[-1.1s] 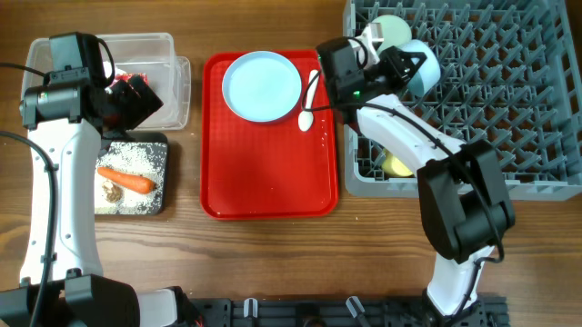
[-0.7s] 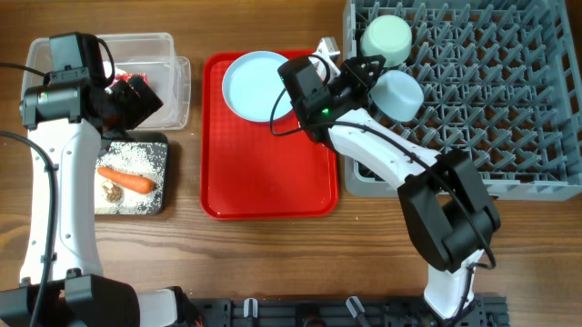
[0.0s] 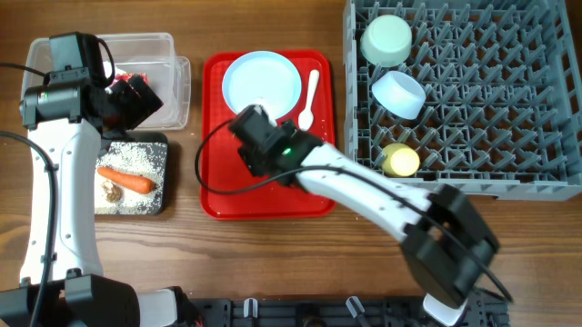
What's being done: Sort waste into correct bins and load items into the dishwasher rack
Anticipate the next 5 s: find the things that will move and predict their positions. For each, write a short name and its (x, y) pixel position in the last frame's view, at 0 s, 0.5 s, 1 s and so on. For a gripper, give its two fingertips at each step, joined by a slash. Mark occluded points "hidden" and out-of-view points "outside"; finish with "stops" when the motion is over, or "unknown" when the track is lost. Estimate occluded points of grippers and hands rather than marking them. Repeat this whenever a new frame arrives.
light blue plate: (262, 86) (262, 86) (248, 116) hidden (484, 24) (473, 27) (456, 33) (453, 37) stops
robot's right gripper: (254, 150)/(283, 133) (274, 104)/(299, 107) (286, 120)/(287, 120) (434, 1)/(434, 1) (506, 12)/(507, 12) (487, 7)/(488, 7) (435, 21)/(479, 5) (253, 111)/(283, 103) (296, 116)/(323, 119) (302, 116)/(315, 119) (302, 119)/(303, 120)

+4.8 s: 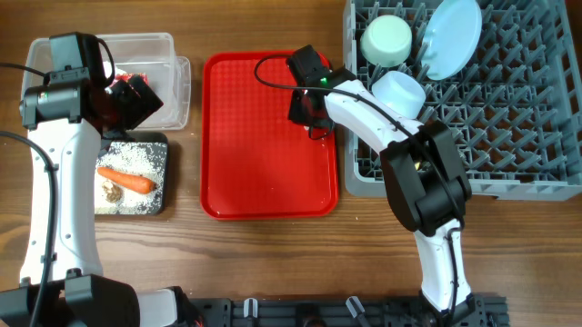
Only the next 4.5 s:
white plastic spoon: (312, 101) hidden (444, 146) hidden (444, 146) stops
robot's left gripper: (112, 134)/(151, 103) (112, 134)/(152, 103) (112, 134)/(151, 103) (112, 134)/(151, 103) (112, 133)/(151, 102) (112, 134)/(151, 103) (112, 134)/(151, 103) (127, 126)/(166, 110) (157, 174)/(198, 170) (157, 174)/(197, 169)
robot's right gripper: (303, 118)/(309, 119) (311, 106)/(313, 106) (443, 142)/(452, 143) (408, 121)/(456, 130) (415, 129)/(469, 118) (410, 169)/(459, 163) stops

